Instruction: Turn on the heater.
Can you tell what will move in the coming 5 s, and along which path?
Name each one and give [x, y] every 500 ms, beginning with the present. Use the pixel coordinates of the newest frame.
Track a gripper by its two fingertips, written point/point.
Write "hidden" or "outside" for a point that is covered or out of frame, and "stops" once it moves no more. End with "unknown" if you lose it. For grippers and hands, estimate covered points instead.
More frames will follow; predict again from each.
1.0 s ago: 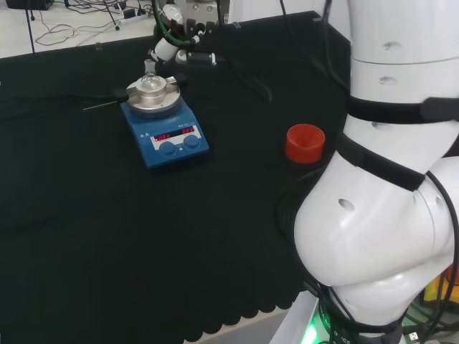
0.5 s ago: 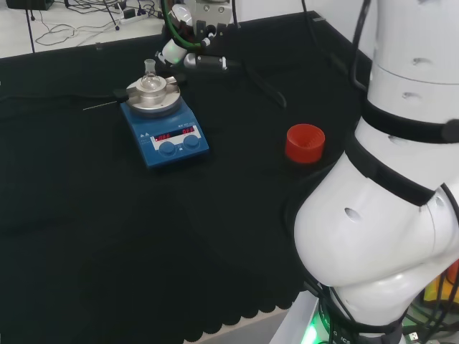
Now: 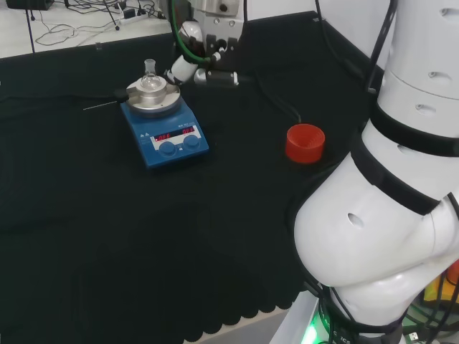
robot gripper with white fingers: [171, 79]/[202, 80] [179, 104]/[209, 101] [181, 121]/[211, 118] [177, 136]/[203, 130] [176, 143]/[201, 136] [176, 148]/[200, 141] [175, 153]/[198, 146] [173, 156]/[196, 148] stops

